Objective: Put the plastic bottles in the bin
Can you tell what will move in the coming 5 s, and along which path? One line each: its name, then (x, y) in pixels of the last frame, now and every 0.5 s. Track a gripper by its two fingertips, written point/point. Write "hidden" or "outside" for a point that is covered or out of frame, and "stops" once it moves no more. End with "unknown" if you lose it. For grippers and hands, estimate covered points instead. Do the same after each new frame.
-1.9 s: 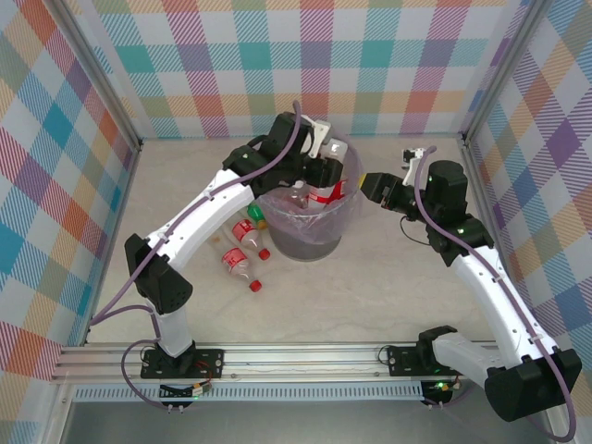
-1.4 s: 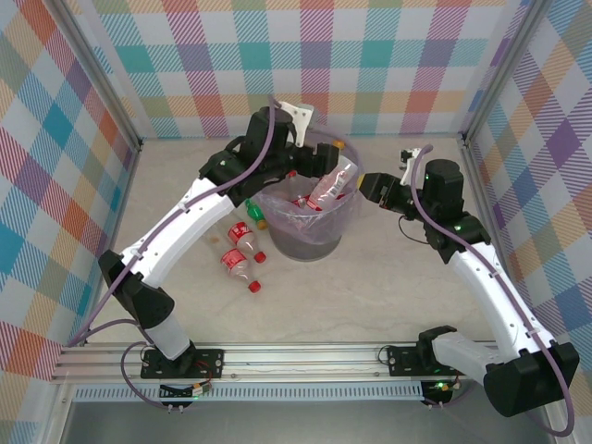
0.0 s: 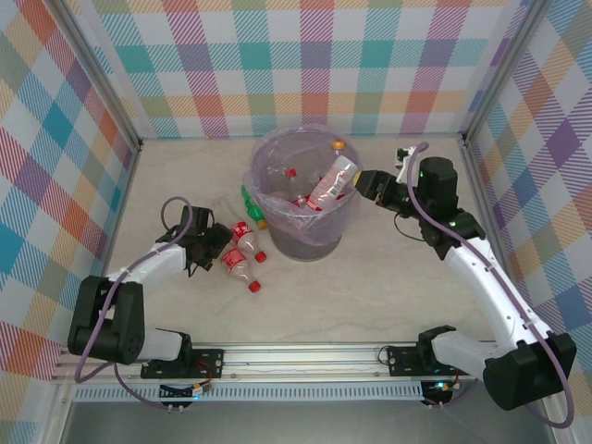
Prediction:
frosted bottle with red and white label: (329, 185) (329, 185) (329, 185) (329, 185) (328, 185) (328, 185) (326, 186) (321, 193) (316, 191) (312, 186) (310, 184)
clear cola bottle with red cap: (232, 259) (225, 259) (199, 231) (185, 173) (272, 136) (300, 145) (303, 167) (303, 176) (302, 179) stops
robot's left gripper: (213, 256)/(227, 237) (209, 257)/(218, 244) (173, 221)/(182, 209) (159, 148)/(170, 140) (271, 109)/(284, 111) (303, 125)/(314, 130) (312, 152)/(322, 157) (308, 156)/(329, 164) (288, 130)/(317, 139) (190, 178)/(214, 159) (211, 220)/(228, 196)

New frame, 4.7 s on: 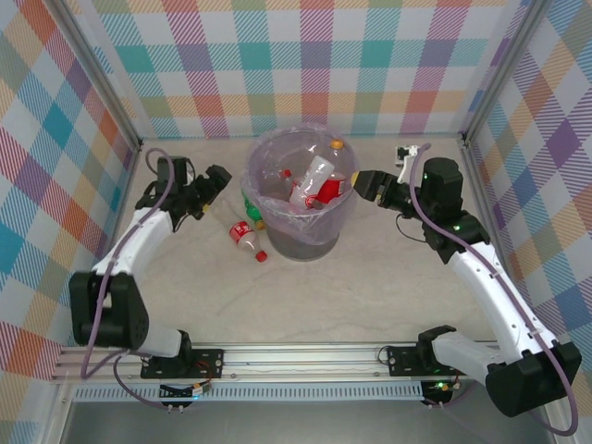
clear cola bottle with red cap: (239, 230) (238, 231) (238, 231) (239, 230) (240, 229) (237, 229) (219, 207) (203, 158) (251, 142) (283, 152) (286, 166)
robot's left gripper: (209, 201)/(226, 179) (211, 224)/(228, 200) (219, 227)/(232, 208) (213, 221)/(224, 206) (209, 220)/(224, 199) (224, 228)/(235, 214) (204, 199)/(214, 187) (170, 140)/(182, 134) (259, 116)/(271, 117) (280, 128)/(291, 130) (281, 144)/(291, 145)

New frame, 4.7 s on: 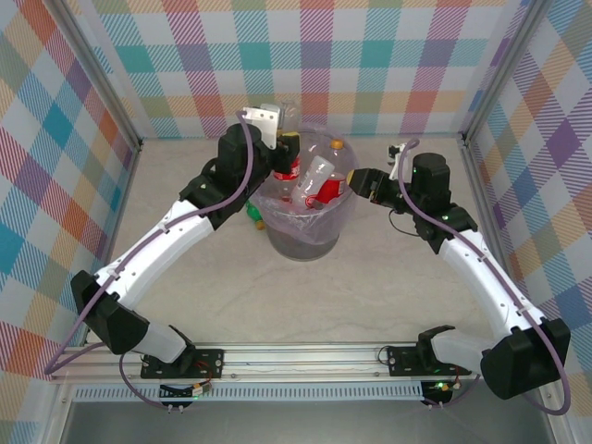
frosted bottle with red and white label: (311, 184) (313, 183) (320, 183) (323, 185) (326, 187) (327, 188) (327, 188) (331, 189) (327, 187) (323, 186) (322, 186)
clear cola bottle with red cap: (287, 157) (286, 171) (286, 180) (287, 181) (288, 183) (287, 183) (286, 182) (290, 187) stops
robot's left gripper: (284, 133)/(295, 136) (279, 148)/(290, 148) (276, 164)/(286, 163) (276, 168)/(287, 167) (274, 167)/(292, 165) (271, 164)/(301, 165) (258, 127)/(281, 126) (279, 134)/(294, 134) (231, 126)/(267, 121) (202, 189)/(226, 171) (238, 201)/(258, 182)
robot's right gripper: (348, 177)/(358, 181) (348, 177)/(359, 181) (350, 178)/(361, 181) (349, 179)/(360, 182) (349, 178)/(362, 182) (360, 176)/(376, 180) (358, 177)/(373, 181) (357, 178)/(373, 183) (364, 172)/(382, 177) (370, 181)/(392, 187) (385, 187)/(404, 193)

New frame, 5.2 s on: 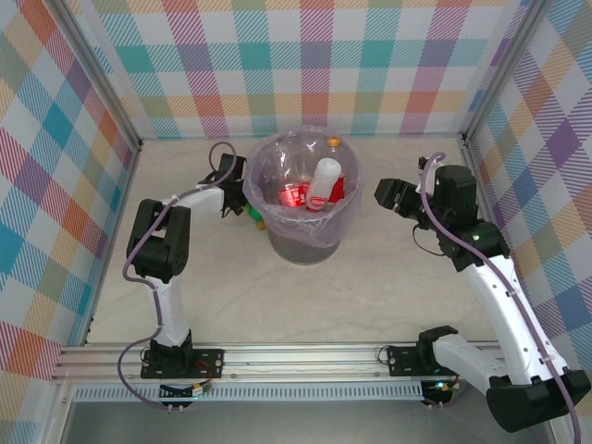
green bottle with yellow cap: (253, 206) (248, 211) (225, 185) (203, 160) (278, 153) (276, 165) (278, 176) (272, 187) (278, 202) stops
robot's left gripper: (247, 202)/(267, 184) (243, 210)/(255, 199) (228, 187)/(240, 175) (191, 151)/(207, 140) (266, 137)/(286, 135) (262, 153)/(280, 147) (268, 170)/(286, 163) (259, 172)/(297, 167) (260, 152)/(293, 152) (221, 151)/(263, 151) (158, 220)/(193, 208)
robot's right gripper: (379, 186)/(398, 192) (377, 183)/(396, 188) (369, 175)/(386, 181) (367, 173)/(383, 178) (371, 173)/(387, 178) (371, 174)/(389, 179) (374, 175)/(392, 180) (374, 179)/(393, 183) (373, 179)/(392, 184) (377, 169)/(400, 174) (397, 204)/(432, 211)

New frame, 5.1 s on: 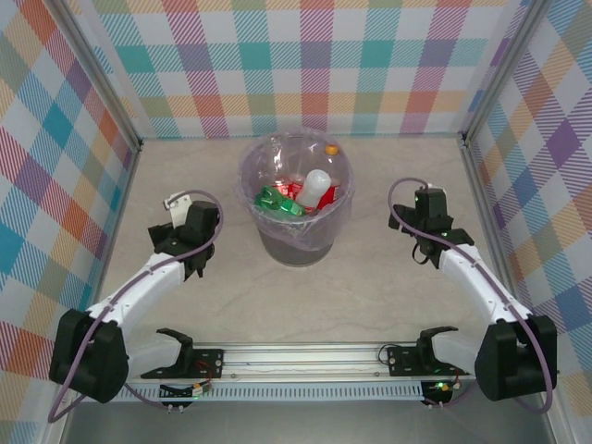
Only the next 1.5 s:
robot's left gripper: (158, 227)/(192, 215) (174, 223)/(206, 216) (176, 222)/(208, 216) (180, 220)/(212, 214)

